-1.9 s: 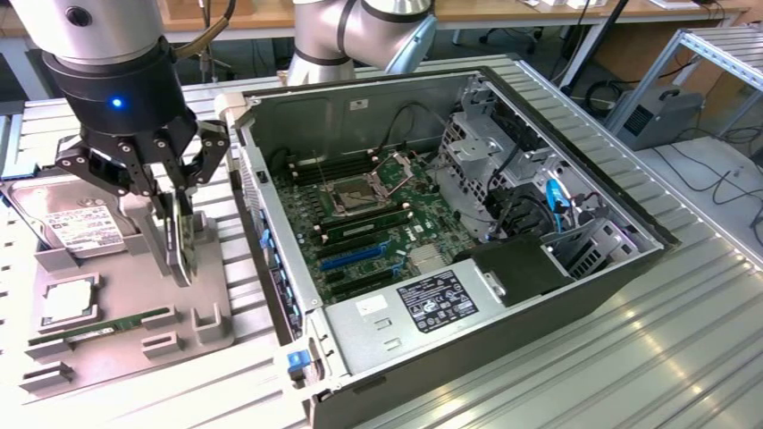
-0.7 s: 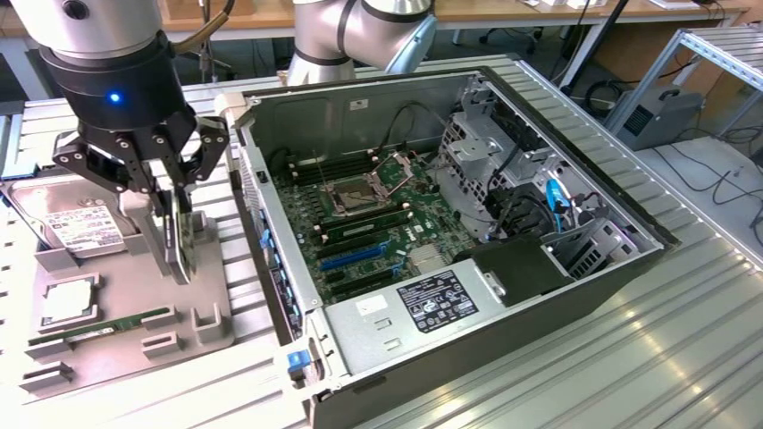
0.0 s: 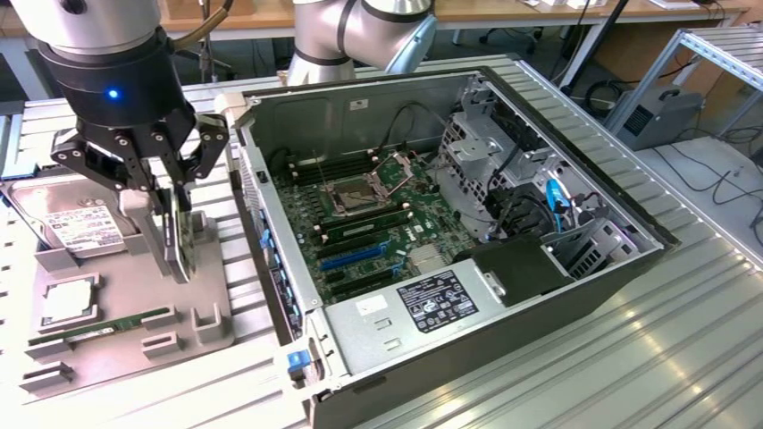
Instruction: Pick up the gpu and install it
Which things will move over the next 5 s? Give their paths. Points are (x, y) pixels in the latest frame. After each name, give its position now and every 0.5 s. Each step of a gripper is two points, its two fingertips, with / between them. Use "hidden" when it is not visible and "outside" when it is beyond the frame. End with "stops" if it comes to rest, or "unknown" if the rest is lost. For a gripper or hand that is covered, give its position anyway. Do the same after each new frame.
graphics card: (180, 234) (179, 233) (179, 232) (178, 231) (178, 229) (177, 227) (176, 226) (176, 225) stops
black two-finger gripper: (162, 212)/(186, 209) (161, 211)/(185, 207) (160, 209)/(184, 206) (159, 208)/(184, 205) (159, 207)/(184, 204) (159, 206)/(183, 202) (158, 204)/(182, 201) (157, 202)/(181, 199) (156, 201)/(181, 197) stops

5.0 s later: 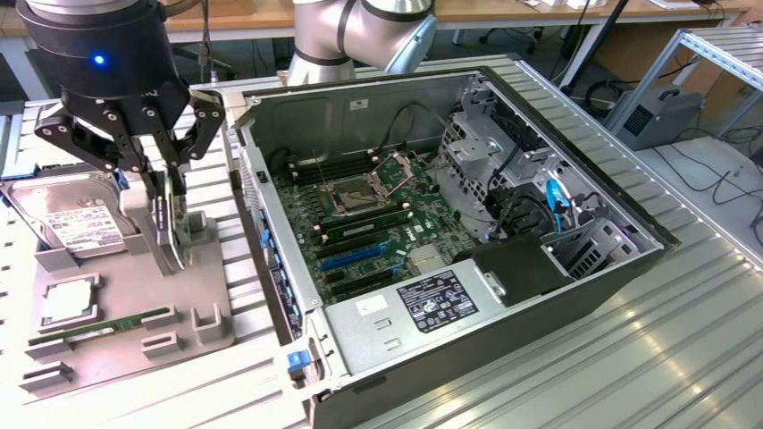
graphics card: (174, 219) (173, 218) (173, 216) (173, 215) (172, 213) (171, 211) (170, 209) (170, 208) stops
black two-finger gripper: (154, 197)/(180, 193) (153, 194)/(179, 191) (153, 193)/(178, 189) (152, 191)/(177, 188) (151, 189)/(176, 186) (151, 187)/(176, 184) (150, 185)/(176, 182) (149, 184)/(175, 180) stops

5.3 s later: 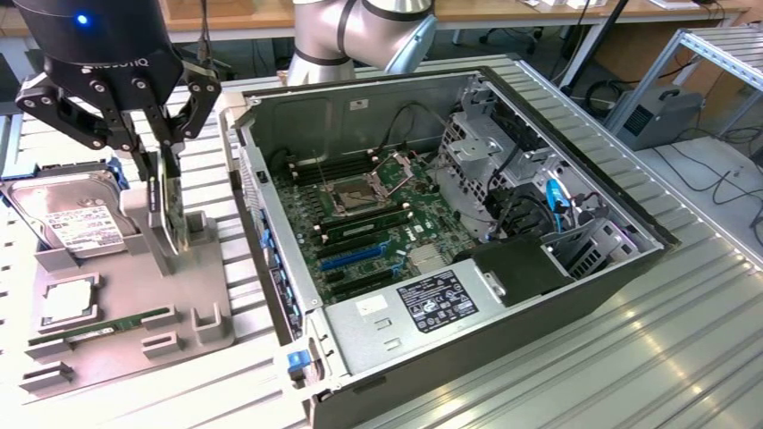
graphics card: (167, 203) (166, 201) (165, 199) (164, 196) (164, 195) (163, 193) (163, 192) (162, 191) (161, 189) stops
black two-finger gripper: (147, 179)/(173, 175) (146, 176)/(172, 173) (145, 174)/(171, 171) (144, 173)/(170, 169) (143, 171)/(170, 167) (143, 169)/(170, 165) (142, 167)/(169, 163) (141, 164)/(168, 161) (139, 163)/(168, 159) stops

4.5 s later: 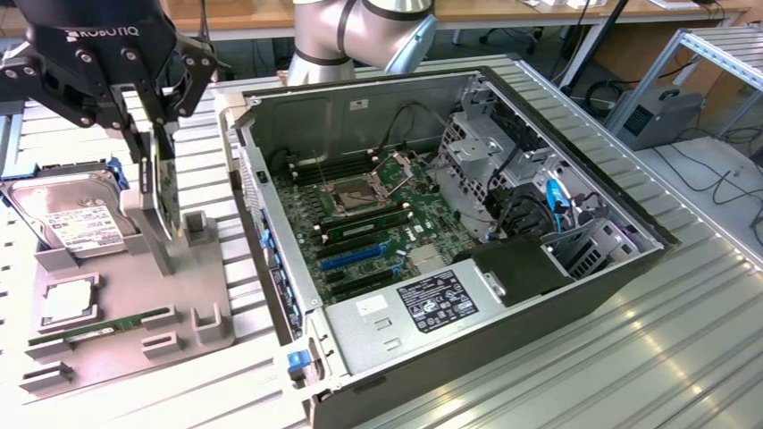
graphics card: (160, 187) (159, 185) (159, 183) (158, 181) (157, 180) (157, 179) (161, 178) (165, 178) (170, 177) (175, 176) (180, 176)
black two-finger gripper: (138, 161)/(167, 157) (138, 159)/(166, 155) (136, 157)/(165, 153) (135, 154)/(165, 150) (135, 153)/(165, 149) (135, 153)/(165, 149) (138, 152)/(167, 148) (142, 151)/(171, 147) (147, 150)/(176, 147) (153, 149)/(181, 145) (158, 148)/(186, 145)

